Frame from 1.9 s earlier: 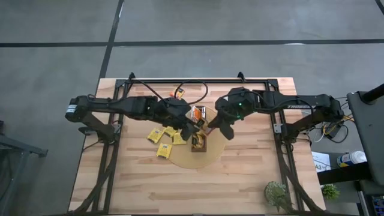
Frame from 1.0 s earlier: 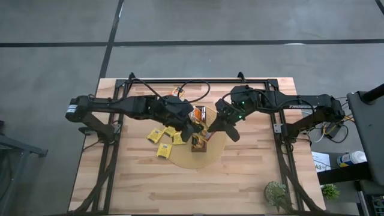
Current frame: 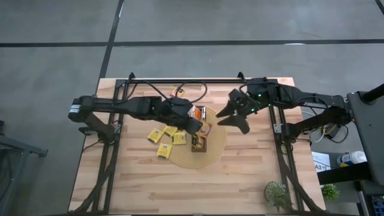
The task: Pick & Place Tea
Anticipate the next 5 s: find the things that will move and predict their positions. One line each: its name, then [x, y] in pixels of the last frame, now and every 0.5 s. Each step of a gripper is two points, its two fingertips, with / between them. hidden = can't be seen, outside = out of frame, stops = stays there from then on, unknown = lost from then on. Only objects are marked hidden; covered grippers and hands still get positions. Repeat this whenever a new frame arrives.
orange and red tea packet: [205, 128] [202, 130] hidden hidden [199, 140] stops
robot's left gripper: [200, 126]/[200, 126] [199, 132]/[199, 132] [199, 138]/[199, 138] [198, 139]/[198, 139] [197, 137]/[197, 137] [198, 137]/[198, 137] [198, 137]/[198, 137] [196, 137]/[199, 137] [199, 137]/[203, 137] stops
robot's right gripper: [218, 124]/[217, 117] [233, 105]/[235, 97] [236, 107]/[238, 99] [235, 109]/[237, 102] [235, 110]/[237, 102] [235, 109]/[237, 101] stops

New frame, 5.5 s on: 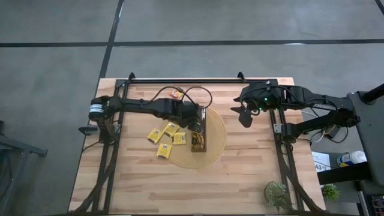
robot's left gripper: [190, 122]/[194, 124] [181, 105]/[185, 110] [169, 112]/[173, 116] [169, 111]/[174, 115] [171, 111]/[176, 114] [173, 108]/[179, 111] [173, 110]/[178, 113] [175, 111]/[175, 111] [178, 108]/[178, 108] [186, 95]/[186, 95] [202, 80]/[202, 80]
robot's right gripper: [231, 109]/[234, 101] [231, 108]/[234, 101] [231, 107]/[234, 101] [231, 107]/[234, 101] [230, 107]/[234, 101] [230, 106]/[234, 100] [230, 106]/[234, 100] [230, 106]/[234, 100] [230, 106]/[234, 100] [228, 104]/[232, 100] [219, 102]/[224, 98]

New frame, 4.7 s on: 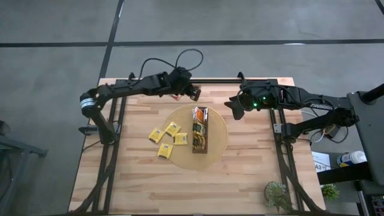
brown tea packet: hidden [208, 92] [210, 94] [212, 97] [212, 100] [213, 104] [214, 108] [215, 113] [218, 126] [220, 141] [216, 140]
robot's left gripper: [194, 86]/[194, 86] [207, 82]/[207, 82] [210, 86]/[210, 86] [212, 90]/[212, 90] [213, 92]/[213, 92] [212, 92]/[214, 94] [202, 87]/[208, 93] [203, 94]/[207, 101] [204, 100]/[207, 107] [204, 102]/[206, 109] [200, 106]/[202, 113]
robot's right gripper: [225, 104]/[229, 100] [216, 99]/[221, 96] [214, 95]/[219, 93] [214, 94]/[219, 92] [215, 94]/[217, 93] [216, 96]/[216, 96] [217, 104]/[217, 104] [217, 108]/[217, 108] [218, 122]/[218, 122] [219, 139]/[219, 139] [214, 141]/[214, 141]

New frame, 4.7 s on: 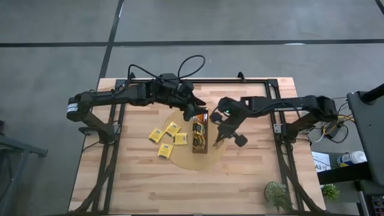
brown tea packet: [218, 143] [214, 139] [211, 131] [209, 130] [208, 130] [207, 130] [206, 129] [205, 128] [205, 127] [205, 126] hidden
robot's left gripper: [204, 102]/[206, 109] [196, 108]/[199, 115] [194, 110]/[198, 118] [196, 118]/[200, 126] [198, 122]/[202, 130] [198, 123]/[202, 129] [200, 126]/[201, 128] [201, 125]/[201, 125] [200, 123]/[200, 123] [206, 136]/[206, 136] [202, 139]/[202, 139]
robot's right gripper: [217, 142]/[217, 142] [212, 137]/[212, 137] [208, 127]/[208, 127] [207, 126]/[207, 126] [206, 126]/[206, 126] [205, 126]/[205, 126] [204, 125]/[204, 125] [204, 124]/[204, 123] [218, 123]/[216, 118] [232, 111]/[231, 106] [234, 112]/[234, 108]

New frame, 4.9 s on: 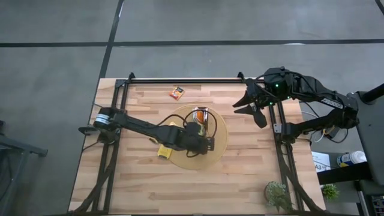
robot's left gripper: [205, 140]/[205, 140] [204, 142]/[204, 142] [198, 142]/[198, 142] [200, 140]/[200, 140] [200, 140]/[200, 140] [201, 144]/[201, 144] [201, 141]/[207, 142] [195, 135]/[201, 136] [189, 133]/[195, 135] [185, 135]/[190, 137] [187, 141]/[189, 142]
robot's right gripper: [234, 112]/[233, 107] [234, 111]/[234, 108] [234, 111]/[234, 108] [234, 112]/[233, 109] [234, 112]/[233, 109] [234, 112]/[233, 109] [234, 112]/[233, 109] [233, 112]/[233, 110] [233, 116]/[232, 114] [228, 121]/[227, 119] [227, 121]/[227, 119]

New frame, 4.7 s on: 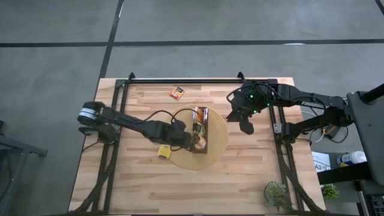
robot's left gripper: [184, 139]/[188, 140] [188, 140]/[188, 141] [190, 140]/[190, 140] [192, 140]/[192, 140] [197, 141]/[197, 141] stops
robot's right gripper: [227, 121]/[227, 120] [226, 121]/[226, 119] [226, 120]/[226, 119] [225, 119]/[224, 118] [224, 119]/[224, 117] [224, 119]/[224, 117] [225, 122]/[225, 121] [218, 132]/[218, 132] [214, 137]/[214, 137] [209, 143]/[209, 143] [204, 144]/[204, 144]

